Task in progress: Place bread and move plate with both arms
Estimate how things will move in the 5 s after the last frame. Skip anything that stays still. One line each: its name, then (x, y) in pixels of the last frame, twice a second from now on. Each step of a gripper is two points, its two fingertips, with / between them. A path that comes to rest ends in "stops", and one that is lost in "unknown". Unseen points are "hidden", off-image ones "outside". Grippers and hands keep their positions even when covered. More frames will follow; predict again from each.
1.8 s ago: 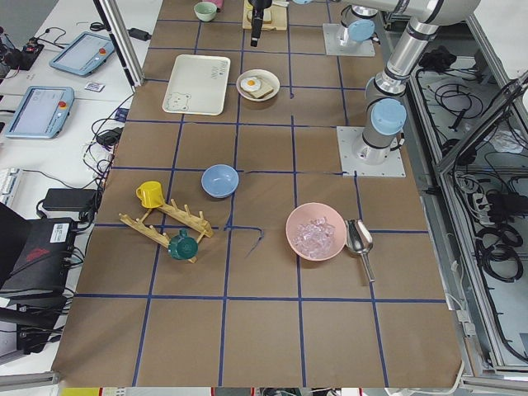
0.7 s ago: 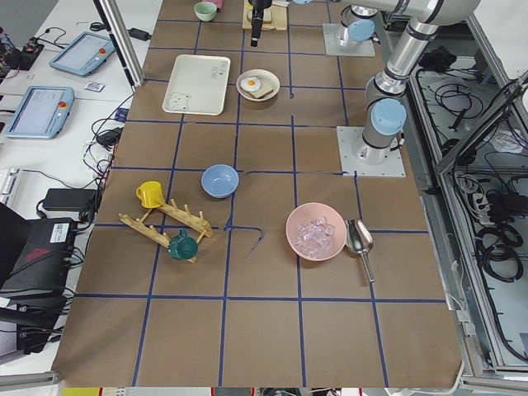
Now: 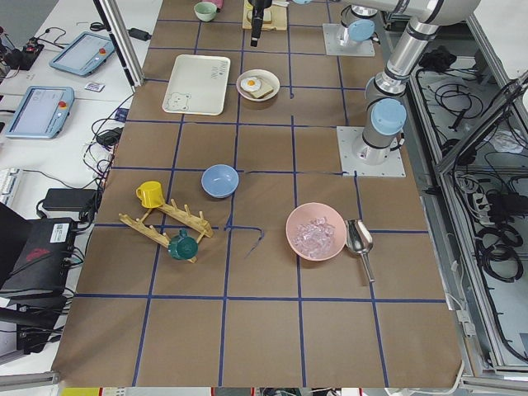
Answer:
robot's right gripper: outside outside outside outside outside (249, 1)/outside (246, 8)/outside (248, 16)/(251, 8) (250, 20)/(252, 13) stops

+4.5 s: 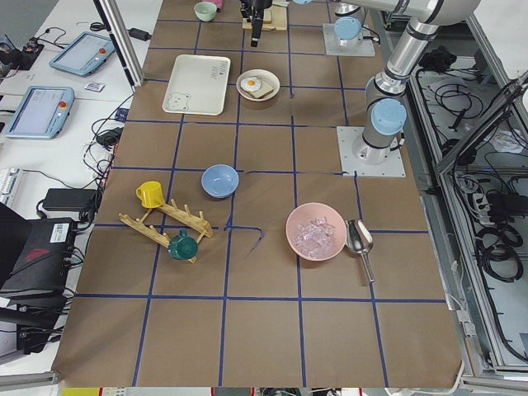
top bread slice: (261, 15) (261, 15) (261, 14) (262, 14) hidden hidden hidden hidden (262, 60) (261, 65) (260, 72)
robot's right gripper: (248, 22)/(250, 15) (249, 21)/(250, 17) (250, 19)/(250, 19) (250, 14)/(250, 14) (248, 2)/(248, 1) outside (246, 9)/(246, 8) (247, 30)/(248, 30) (252, 48)/(253, 47) (253, 57)/(254, 57) (251, 65)/(251, 65)

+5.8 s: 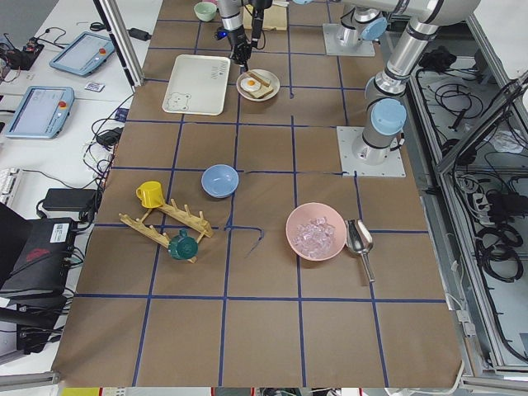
robot's left gripper: (254, 49)/(254, 34) (254, 49)/(255, 34) (254, 49)/(255, 34) (254, 49)/(255, 34) (250, 55)/(251, 39) (246, 75)/(247, 60) (252, 100)/(253, 85) (252, 110)/(254, 96) (253, 112)/(255, 99) (255, 108)/(255, 104) (254, 104)/(254, 103)
robot's right gripper: (247, 72)/(247, 72) (243, 75)/(244, 75) (237, 75)/(243, 70) (232, 58)/(238, 51) (238, 34)/(238, 23) (254, 16)/(251, 5) (256, 15)/(254, 5) (245, 16)/(245, 6) (244, 13)/(244, 3) (244, 11)/(245, 1) (247, 10)/outside

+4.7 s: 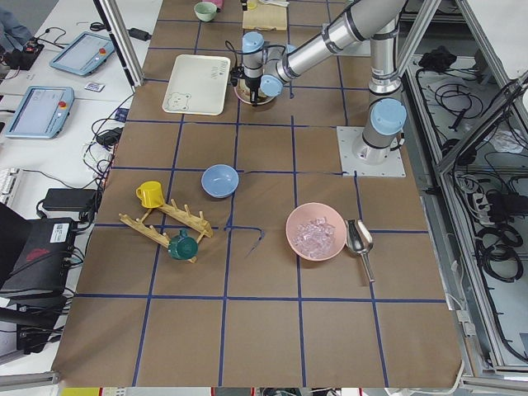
top bread slice: (254, 84) (250, 80) (243, 75) (227, 72) (209, 70) (200, 74) (194, 78) stops
round cream plate with bread and fried egg: (256, 88) (253, 85) (245, 78) (229, 75) (211, 72) (201, 76) (195, 80) stops
robot's left gripper: (255, 107)/(255, 105) (253, 102)/(253, 101) (249, 92)/(249, 92) (231, 83)/(231, 82) (214, 87)/(213, 86) (200, 95)/(200, 94) (198, 97)/(197, 91) (210, 90)/(208, 72) (235, 68)/(232, 50) (254, 53)/(252, 34) (258, 56)/(259, 39)
robot's right gripper: (245, 11)/(245, 1) (249, 8)/outside outside outside outside stops

